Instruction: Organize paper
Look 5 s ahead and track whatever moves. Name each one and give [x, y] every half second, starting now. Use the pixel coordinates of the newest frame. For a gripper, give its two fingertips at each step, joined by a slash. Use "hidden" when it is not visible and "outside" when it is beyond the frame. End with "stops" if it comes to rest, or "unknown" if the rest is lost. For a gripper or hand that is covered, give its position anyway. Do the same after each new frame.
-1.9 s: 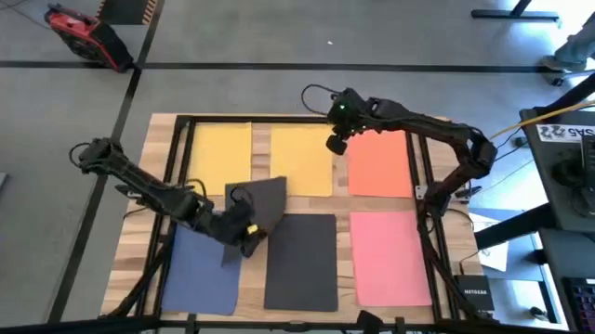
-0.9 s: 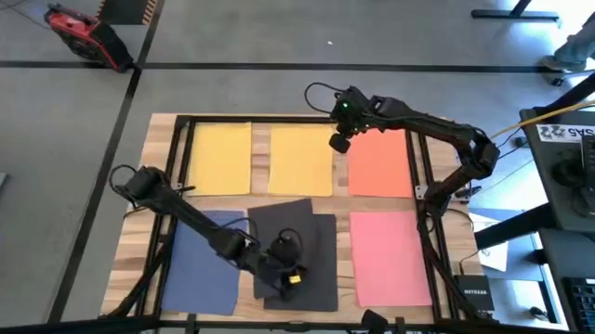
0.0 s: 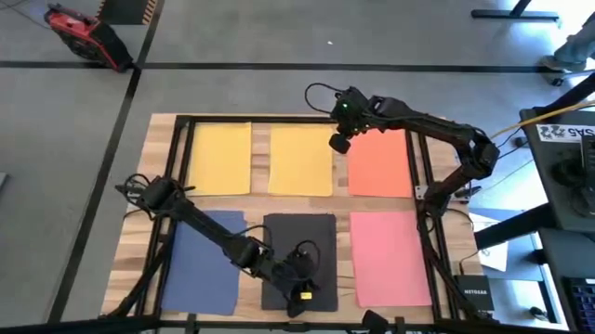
left gripper: [315, 289]/[317, 286] [311, 289]/[316, 282] [308, 290]/[314, 279] [292, 276]/[299, 263] [280, 248]/[285, 233] [267, 242]/[272, 227] [255, 241]/[259, 227] [257, 240]/[261, 225] [262, 238]/[266, 222] [263, 236]/[267, 221] [265, 223]/[267, 217]
right gripper: [336, 132]/[336, 120] [337, 133]/[337, 121] [339, 135]/[339, 121] [341, 153]/[340, 138] [335, 187]/[331, 171] [332, 207]/[327, 190] [330, 223]/[325, 206] [327, 228]/[322, 213] [324, 231]/[318, 216] [322, 228]/[316, 218] [320, 221]/[318, 216]

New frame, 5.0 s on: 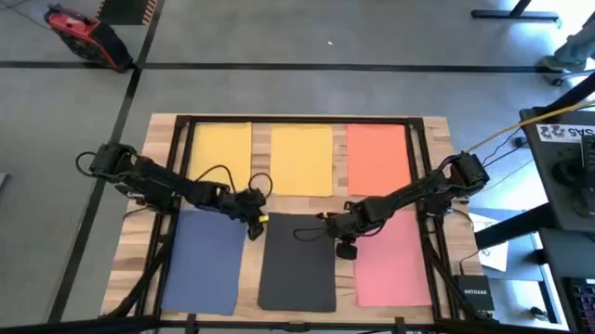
left gripper: [265, 223]/[267, 217] [268, 222]/[269, 218] [271, 222]/[271, 219] [271, 224]/[271, 221] [271, 224]/[271, 220] [271, 224]/[271, 220] [271, 221]/[272, 217] [271, 213]/[272, 209] [275, 225]/[276, 220] [273, 245]/[274, 241] [271, 255]/[272, 250]
right gripper: [320, 221]/[318, 216] [320, 220]/[318, 216] [320, 220]/[318, 215] [319, 218]/[317, 214] [317, 212]/[314, 207] [314, 205]/[311, 200] [313, 199]/[310, 195] [315, 196]/[312, 191] [313, 204]/[312, 199] [312, 229]/[311, 225] [311, 244]/[310, 239]

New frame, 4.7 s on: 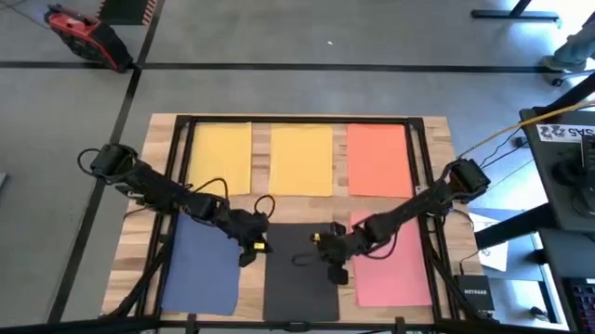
black paper sheet: [301, 271] [301, 271] [301, 271] [303, 266] [302, 262] [302, 260] stops
black paper stack: [301, 271] [301, 271] [301, 271] [303, 266] [302, 262] [302, 260] stops
left gripper: [270, 252]/[271, 248] [271, 256]/[273, 252] [273, 259]/[275, 254] [276, 254]/[277, 249] [278, 249]/[279, 245] [278, 246]/[280, 241] [277, 243]/[279, 238] [274, 236]/[276, 231] [259, 214]/[261, 208] [254, 204]/[256, 198] [254, 201]/[256, 194]
right gripper: [312, 242]/[311, 238] [311, 244]/[309, 240] [310, 246]/[308, 242] [310, 240]/[308, 236] [309, 236]/[307, 232] [310, 234]/[308, 230] [312, 232]/[310, 228] [313, 230]/[311, 226] [313, 227]/[311, 223] stops

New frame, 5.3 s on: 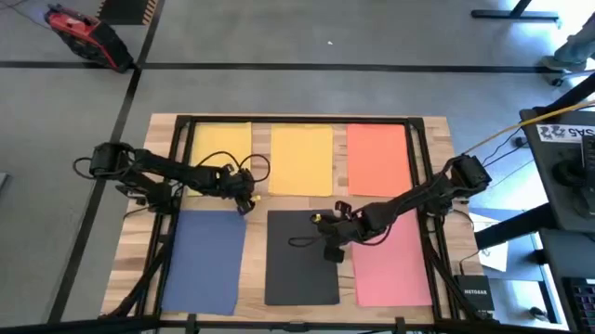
yellow paper sheet: [220, 159] [225, 159] [234, 159] [229, 158] [227, 158] [236, 159] [252, 160] [275, 159] [293, 158] [298, 159] [300, 159]
left gripper: [254, 199]/[256, 193] [256, 197]/[257, 193] [259, 194]/[260, 191] [257, 192]/[258, 189] [255, 192]/[256, 189] [260, 186]/[261, 184] [270, 177]/[271, 174] [286, 176]/[287, 174] [300, 176]/[301, 173] [307, 172]/[307, 169] [308, 168]/[309, 165]
right gripper: [312, 222]/[311, 218] [312, 222]/[311, 218] [312, 222]/[311, 218] [312, 222]/[311, 218] [312, 222]/[311, 218] [312, 222]/[311, 218] [312, 222]/[311, 218] [318, 217]/[316, 213] [324, 213]/[323, 209] stops

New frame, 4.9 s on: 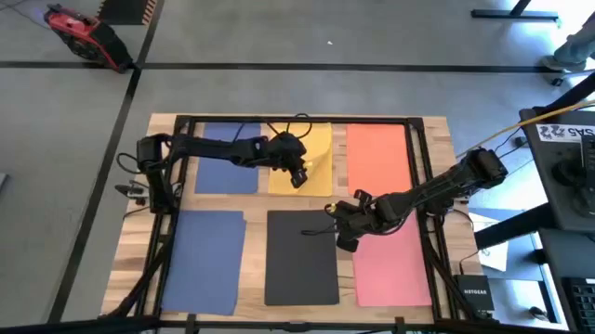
blue paper sheet: [229, 158] [229, 158] [229, 158] [229, 158] [229, 158] [229, 158] [229, 158] [228, 158] [225, 168] [219, 188] [214, 208]
left gripper: [308, 168]/[309, 165] [308, 169]/[310, 164] [314, 166]/[311, 155] [299, 186]/[298, 171] [278, 199]/[278, 186] [262, 197]/[264, 187] [259, 195]/[261, 188] [258, 194]/[259, 189] [253, 198]/[254, 195] [242, 209]/[243, 206] [232, 219]/[232, 216]

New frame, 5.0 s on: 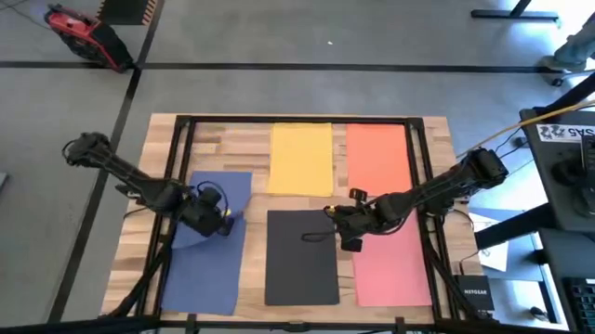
blue paper sheet: [214, 208] [209, 231] [206, 251] [204, 259] [204, 261] [204, 261] [204, 261] [204, 261] [205, 257] [207, 252] [209, 248]
blue paper stack: [205, 262] [205, 262] [205, 262] [205, 262] [205, 262] [205, 262] [205, 262] [205, 262] [206, 258] [207, 253] [209, 249]
left gripper: [232, 219]/[232, 216] [226, 247]/[226, 245] [222, 273]/[223, 270] [221, 288]/[222, 285] [217, 295]/[220, 291] [214, 300]/[222, 294] [210, 310]/[221, 302] [209, 323]/[221, 315] [215, 319]/[224, 312] [222, 312]/[229, 306] [229, 304]/[233, 300]

